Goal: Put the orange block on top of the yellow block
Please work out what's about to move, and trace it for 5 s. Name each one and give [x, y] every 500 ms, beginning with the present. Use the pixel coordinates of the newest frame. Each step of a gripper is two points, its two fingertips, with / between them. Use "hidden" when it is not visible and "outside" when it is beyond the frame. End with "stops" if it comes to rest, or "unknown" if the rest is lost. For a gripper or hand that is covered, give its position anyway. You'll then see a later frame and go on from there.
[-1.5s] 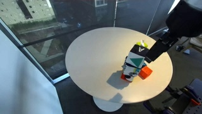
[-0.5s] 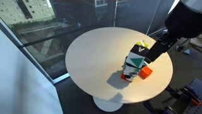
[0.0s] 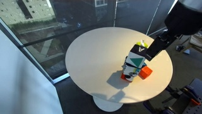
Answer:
gripper: [163, 48]/[149, 58] [170, 45]/[155, 53] [172, 48]/[160, 57] [168, 55]/[158, 63] [164, 59]/[155, 67] [164, 59]/[155, 67] [162, 61]/[152, 68] [158, 64]/[148, 70] [156, 67]/[146, 72] [154, 68]/[144, 73] [150, 71]/[145, 74]

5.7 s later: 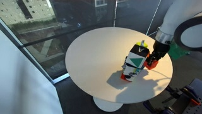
orange block: [151, 63] [150, 53] [150, 44] [149, 40] [146, 39] [144, 40] stops
gripper: [155, 63]/[149, 65] [154, 52]/[148, 54] [153, 44]/[146, 46] [153, 39]/[146, 41] [151, 39]/[144, 40] [149, 39]/[142, 41] [148, 39]/[141, 41] [152, 38]/[140, 41] [156, 35]/[144, 38] [167, 33]/[155, 36] [183, 36]/[171, 39]

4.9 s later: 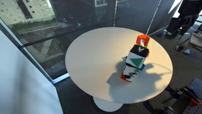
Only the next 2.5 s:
gripper: [181, 35]/[169, 39] [191, 34]/[179, 37] [193, 29]/[181, 33] [196, 30]/[183, 34] outside/[195, 35] outside

